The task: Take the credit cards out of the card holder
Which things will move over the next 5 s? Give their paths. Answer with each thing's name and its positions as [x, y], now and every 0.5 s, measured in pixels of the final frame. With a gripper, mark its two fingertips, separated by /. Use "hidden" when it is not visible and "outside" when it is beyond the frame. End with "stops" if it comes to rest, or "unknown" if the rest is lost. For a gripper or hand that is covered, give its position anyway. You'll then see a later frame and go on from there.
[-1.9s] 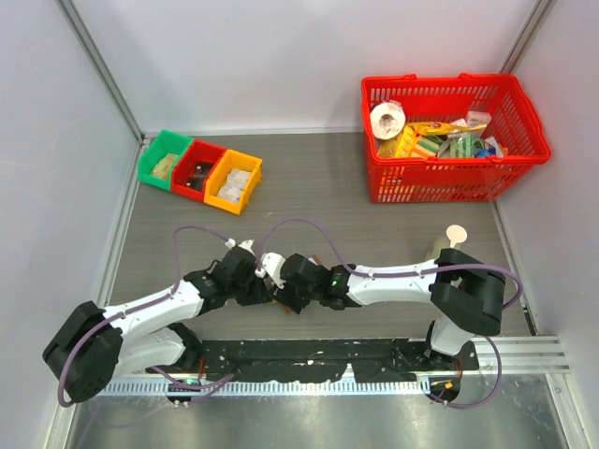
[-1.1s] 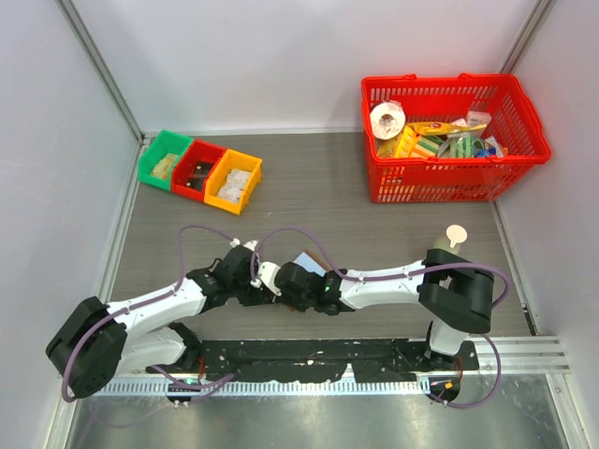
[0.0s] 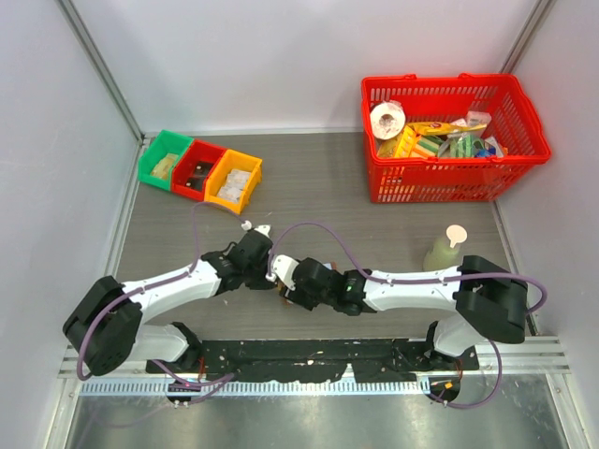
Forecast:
robot's left gripper: [275, 284]/[276, 284] [275, 284]/[276, 284] [276, 286]/[277, 286] [277, 287]/[278, 287] [259, 281]/[280, 279] [270, 269]/[289, 266] [277, 266]/[291, 264] [280, 267]/[291, 264] [282, 263]/[300, 258] [274, 278]/[290, 271] [281, 277]/[292, 271]
robot's right gripper: [296, 295]/[303, 279] [292, 304]/[298, 288] [292, 296]/[293, 294] [298, 285]/[298, 285] [298, 274]/[309, 265] [305, 274]/[314, 268] [308, 275]/[314, 271] [306, 275]/[311, 271] stops

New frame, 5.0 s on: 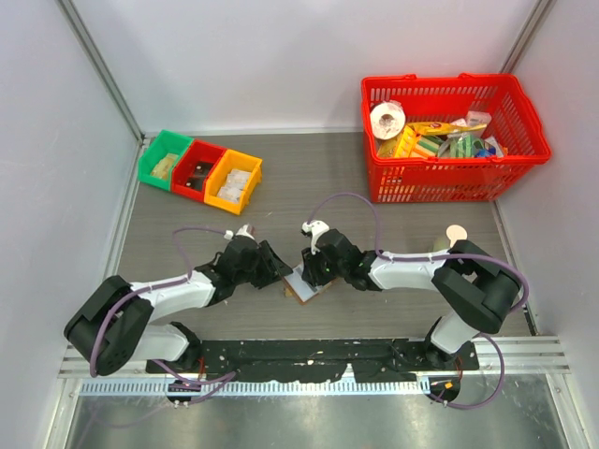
brown card holder: [313, 277] [314, 278] [312, 281] [312, 282] [312, 283] [315, 283] [315, 284] [314, 288] [308, 289] stops
robot's left gripper: [282, 276]/[292, 270] [287, 271]/[294, 265] [289, 270]/[296, 264] [277, 272]/[290, 263] [268, 286]/[283, 281] [278, 291]/[278, 291] [278, 291]/[279, 290] [274, 295]/[275, 294] [266, 291]/[267, 291] [256, 285]/[272, 282] [261, 283]/[284, 279]
robot's right gripper: [303, 278]/[308, 275] [297, 279]/[307, 274] [293, 279]/[306, 273] [292, 283]/[309, 273] [286, 276]/[305, 262] [285, 285]/[305, 271] [288, 283]/[306, 269] [302, 269]/[316, 258] [313, 268]/[329, 259] [304, 277]/[320, 270] [307, 276]/[322, 269]

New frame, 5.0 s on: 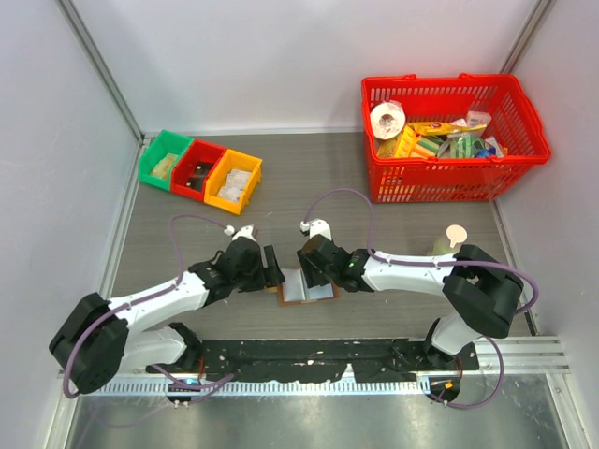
robot's left gripper: [261, 282]/[284, 278] [276, 282]/[285, 280] [283, 282]/[283, 282] [282, 281]/[282, 281] [282, 281]/[282, 281] [282, 281]/[282, 280] [283, 282]/[283, 282] [284, 283]/[285, 283] [278, 281]/[285, 278] [256, 268]/[268, 263] [290, 271]/[301, 268]
robot's right gripper: [307, 276]/[322, 269] [307, 277]/[323, 271] [296, 281]/[309, 276] [293, 280]/[311, 271] [307, 279]/[331, 270] [307, 281]/[331, 273] [303, 282]/[321, 276] [293, 289]/[309, 285] [285, 289]/[298, 284] [266, 280]/[280, 274] [317, 269]/[331, 265]

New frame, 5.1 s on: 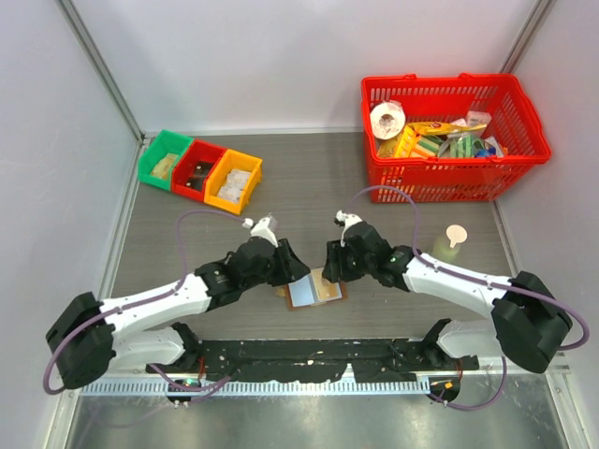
robot's left gripper: [299, 271]/[308, 269] [312, 277]/[314, 277] [312, 284]/[314, 284] [311, 285]/[318, 283] [316, 284]/[318, 284] stops
robot's right gripper: [323, 274]/[335, 271] [326, 278]/[333, 277] [325, 281]/[332, 279] [320, 281]/[327, 280] [326, 280]/[334, 279] [329, 283]/[340, 282] [330, 279]/[341, 278] [335, 277]/[346, 276] [330, 279]/[338, 278] stops

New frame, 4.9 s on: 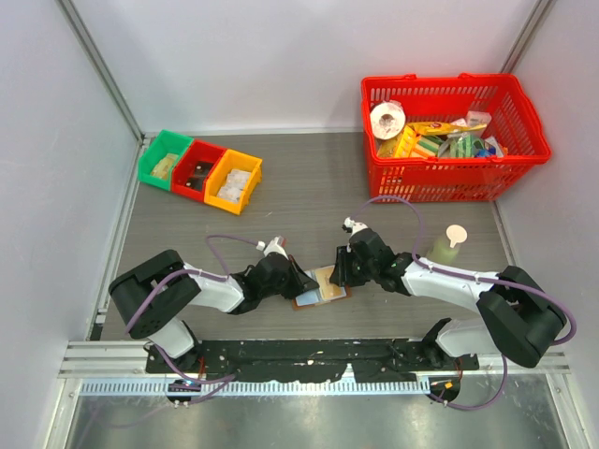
brown card holder: [319, 286] [316, 287] [314, 287] [312, 287] [310, 288] stops
gold credit card: [328, 283] [324, 283] [319, 284] [317, 284] [315, 284] [313, 283] stops
robot's left gripper: [317, 285]/[317, 285] [313, 286]/[316, 285] [311, 286]/[320, 280] [310, 287]/[311, 286] [306, 289]/[306, 288] [302, 290]/[309, 285] [309, 287]/[309, 286] [305, 289]/[305, 289] stops
robot's right gripper: [331, 280]/[337, 279] [330, 281]/[332, 281] [327, 282]/[329, 282] [324, 280]/[326, 280] [323, 277]/[323, 277] [322, 277]/[323, 277] [322, 277]/[323, 277] [321, 276]/[321, 276] [313, 278]/[316, 278] stops

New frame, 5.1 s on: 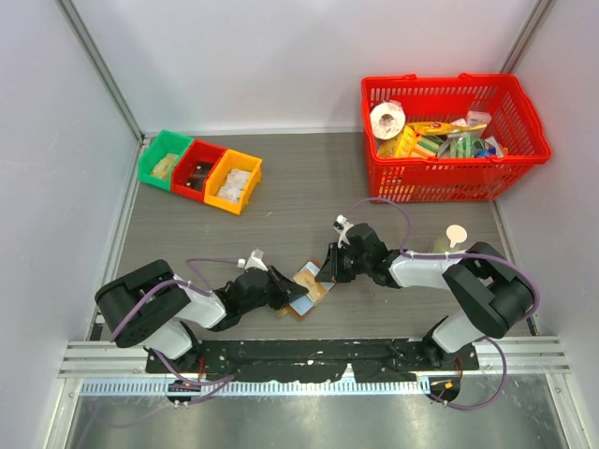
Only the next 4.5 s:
gold credit card: [310, 285] [307, 286] [303, 290] [301, 292] [293, 289] [274, 269] [289, 253] [301, 255] [299, 250] [297, 229]
robot's left gripper: [306, 290]/[307, 289] [304, 291]/[304, 291] [299, 295]/[300, 294] [298, 297]/[302, 292] [292, 296]/[293, 296] [269, 278]/[269, 278] [288, 256]/[289, 256] [300, 258]/[300, 259] [298, 258]/[299, 262] [254, 216]/[283, 230]
robot's right gripper: [317, 280]/[319, 280] [315, 279]/[317, 279] [315, 279]/[316, 279] [315, 279]/[316, 279] [316, 279]/[317, 279] [323, 270]/[331, 269] [322, 250]/[332, 232] [311, 253]/[311, 234] [306, 252]/[306, 252] [304, 230]/[304, 230]

